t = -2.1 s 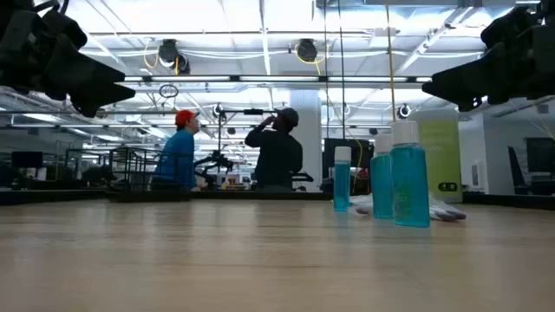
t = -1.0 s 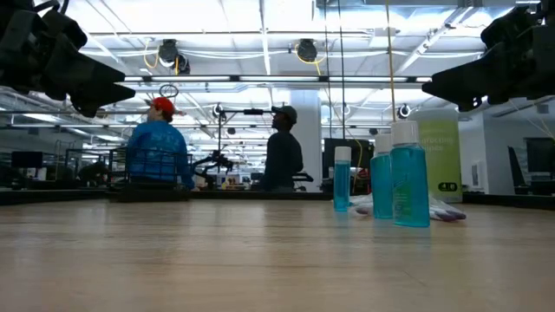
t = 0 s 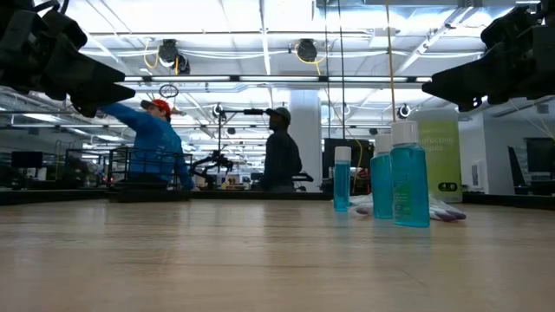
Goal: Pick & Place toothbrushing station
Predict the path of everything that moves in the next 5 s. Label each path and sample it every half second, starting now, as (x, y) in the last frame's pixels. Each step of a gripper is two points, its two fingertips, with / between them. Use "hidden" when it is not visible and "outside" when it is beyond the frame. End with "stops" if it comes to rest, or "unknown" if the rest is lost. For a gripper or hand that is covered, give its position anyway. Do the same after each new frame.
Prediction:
blue mouthwash bottle with white cap: (385, 177) (385, 177) (385, 177) (385, 177) (385, 177) (385, 177) (385, 177) (384, 177) (378, 171) (340, 132) (304, 113)
blue mouthwash bottle with white cap: (409, 176) (409, 176) (409, 176) (409, 176) (409, 176) (409, 176) (409, 176) (409, 176) (409, 176) (402, 175) (379, 198)
robot's left gripper: (135, 93)/(125, 78) (135, 93)/(124, 78) (135, 93)/(124, 78) (135, 93)/(125, 78) (137, 80)/(127, 66) (138, 76)/(127, 61) (138, 76)/(127, 61) (138, 76)/(127, 61) (138, 76)/(127, 61) (147, 61)/(141, 43) (216, 53)/(212, 40)
robot's right gripper: (435, 94)/(426, 101) (435, 94)/(426, 101) (433, 80)/(426, 95) (436, 89)/(428, 104) (438, 107)/(425, 122) (429, 169)/(417, 175) (401, 178)/(391, 180) (381, 200)/(375, 199) (368, 185)/(366, 184) (330, 134)/(329, 135) (282, 122)/(283, 123)

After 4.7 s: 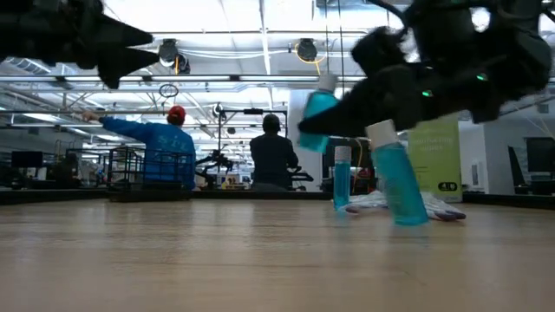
blue mouthwash bottle with white cap: (320, 115) (293, 112) (293, 112) (294, 112) (293, 110) (292, 106) (291, 102) (238, 38) (175, 91) (165, 118) (155, 145)
blue mouthwash bottle with white cap: (397, 175) (367, 214) stops
robot's left gripper: (165, 58)/(158, 41) (252, 48)/(248, 34) (304, 88)/(304, 83) (308, 77)/(309, 70) (308, 82)/(308, 77) (307, 86)/(307, 83) (306, 69)/(306, 67) (243, 20)/(245, 17) (175, 78)/(180, 78) (156, 117)/(162, 116) (151, 134)/(156, 133)
robot's right gripper: (301, 124)/(301, 125) (282, 123)/(282, 124) (282, 122)/(282, 123) (283, 124)/(283, 126) (282, 123)/(283, 125) (282, 122)/(283, 124) (280, 116)/(281, 119) (308, 101)/(310, 113) (337, 58)/(336, 73) (342, 61)/(341, 76) (341, 60)/(340, 75)

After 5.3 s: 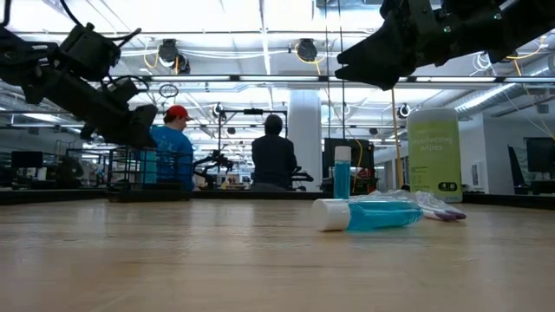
blue mouthwash bottle with white cap: (149, 161) (155, 167) (160, 173) (160, 175) stops
blue mouthwash bottle with white cap: (367, 214) (367, 214) (367, 214) (367, 214) (367, 214) (367, 214) (367, 214) (367, 214) (356, 195) (317, 105) (295, 65)
robot's left gripper: (151, 146)/(157, 145) (159, 157)/(164, 157) (154, 160)/(167, 161) (163, 148)/(174, 148) (167, 142)/(178, 142) (178, 127)/(189, 126) (187, 124)/(196, 121) (190, 123)/(198, 119) (190, 123)/(198, 119) (195, 120)/(202, 111) (212, 76)/(212, 53)
robot's right gripper: (340, 59)/(340, 73) (340, 61)/(340, 74) (340, 61)/(340, 74) (340, 61)/(340, 74) (341, 65)/(341, 78) (361, 94)/(356, 109) (377, 133)/(357, 145) (396, 213)/(366, 208) (388, 208)/(369, 204) (328, 96)/(319, 95) (310, 84)/(311, 77)

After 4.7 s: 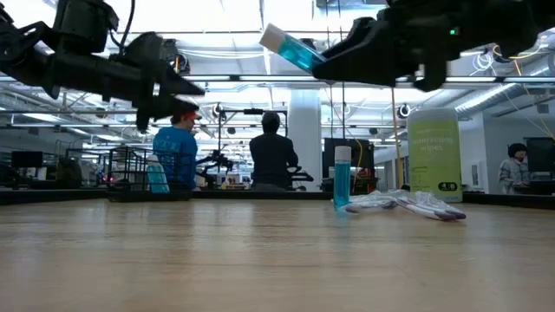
blue mouthwash bottle with white cap: (297, 53) (293, 71) (294, 71) (294, 72) (277, 57) (184, 85) (151, 121) (149, 140) (150, 141) (149, 143) (146, 150)
robot's left gripper: (202, 104)/(207, 90) (232, 59)/(232, 33) (283, 70)/(288, 44) (283, 66)/(286, 55) (263, 50)/(265, 40) (174, 76)/(179, 73) (149, 109)/(154, 108) (147, 128)/(152, 128) (147, 130)/(152, 129) (144, 129)/(149, 128) (142, 137)/(146, 137)
robot's right gripper: (316, 72)/(313, 67) (309, 86)/(311, 78) (309, 86)/(311, 78) (311, 88)/(313, 80) (313, 84)/(320, 78) (322, 51)/(330, 51) (334, 28)/(340, 33) stops

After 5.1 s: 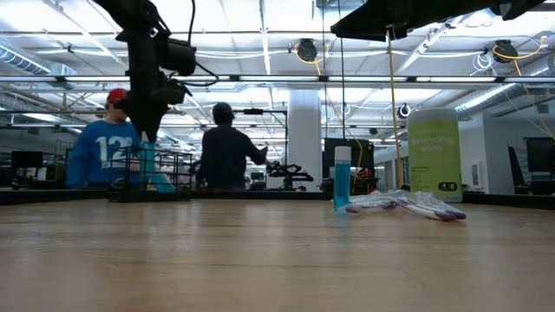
blue mouthwash bottle with white cap: (146, 154) (148, 172) stops
blue mouthwash bottle with white cap: (342, 179) (342, 179) (342, 179) (342, 179) (342, 179) (342, 179) (342, 179) (328, 180) (301, 195) (287, 202) (282, 202)
robot's left gripper: (142, 143)/(147, 143) (146, 156)/(151, 156) (146, 159)/(158, 159) (140, 158)/(151, 158) (148, 147)/(158, 147) (191, 96)/(200, 92) (208, 48)/(210, 37) (211, 52)/(213, 41) stops
robot's right gripper: (335, 32)/(340, 35) (335, 32)/(340, 35) (335, 33)/(340, 36) (335, 33)/(340, 37) (336, 35)/(341, 39) (349, 73)/(353, 76) (370, 138)/(374, 143) (342, 182)/(351, 184) (333, 195)/(341, 188) (309, 188)/(309, 183) (306, 187)/(302, 181)

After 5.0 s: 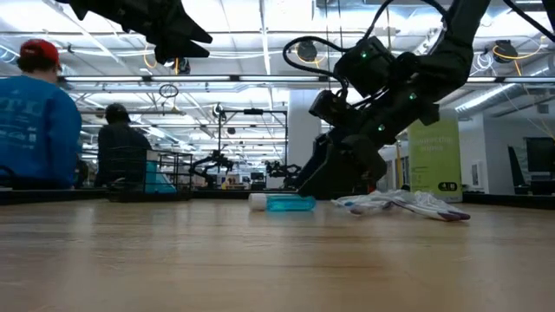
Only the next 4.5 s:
blue mouthwash bottle with white cap: (282, 202) (281, 202) (272, 172) (270, 95) (271, 83) (271, 78) (269, 80) (267, 74) stops
robot's left gripper: (210, 54)/(212, 41) (210, 55)/(213, 41) (210, 55)/(213, 40) (229, 60)/(230, 43) (251, 72)/(245, 69) (246, 62)/(248, 62) (246, 68)/(247, 63) (240, 63)/(241, 58) (255, 69)/(256, 61) (256, 68)/(257, 60)
robot's right gripper: (306, 187)/(302, 181) (303, 205)/(300, 199) (289, 169)/(289, 167) (285, 99)/(289, 99) (282, 84)/(286, 85) (283, 87)/(287, 88) (283, 87)/(286, 88) (282, 83)/(285, 84) stops

